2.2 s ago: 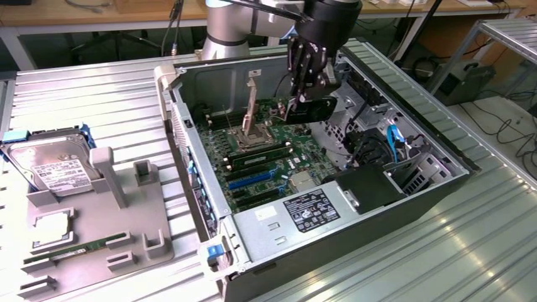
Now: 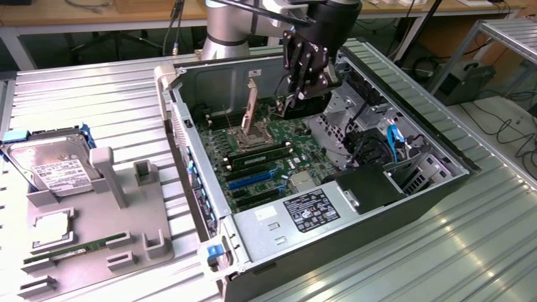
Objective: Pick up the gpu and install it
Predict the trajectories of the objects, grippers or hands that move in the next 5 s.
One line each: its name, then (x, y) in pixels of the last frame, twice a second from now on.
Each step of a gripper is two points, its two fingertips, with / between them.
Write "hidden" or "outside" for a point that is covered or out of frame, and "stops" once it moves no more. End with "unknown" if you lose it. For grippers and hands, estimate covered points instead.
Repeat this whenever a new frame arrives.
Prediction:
graphics card: (287, 110) (287, 110) (287, 111) (288, 113) (288, 114) (289, 116) (289, 116) stops
gripper: (292, 98)/(296, 104) (292, 98)/(296, 104) (292, 99)/(297, 106) (293, 101)/(298, 108) (293, 102)/(298, 109) (294, 103)/(299, 110) (294, 104)/(299, 111) stops

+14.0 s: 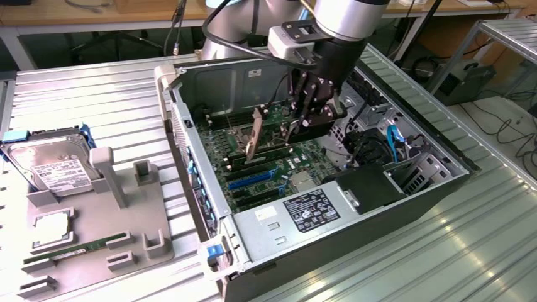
graphics card: (289, 135) (289, 135) (289, 137) (287, 138) (285, 141) (281, 144) (277, 147) (273, 150) (269, 153) stops
gripper: (296, 123)/(300, 130) (296, 123)/(300, 130) (296, 124)/(300, 131) (295, 125)/(300, 132) (291, 128)/(295, 135) (281, 135)/(286, 142) (275, 140)/(279, 147) stops

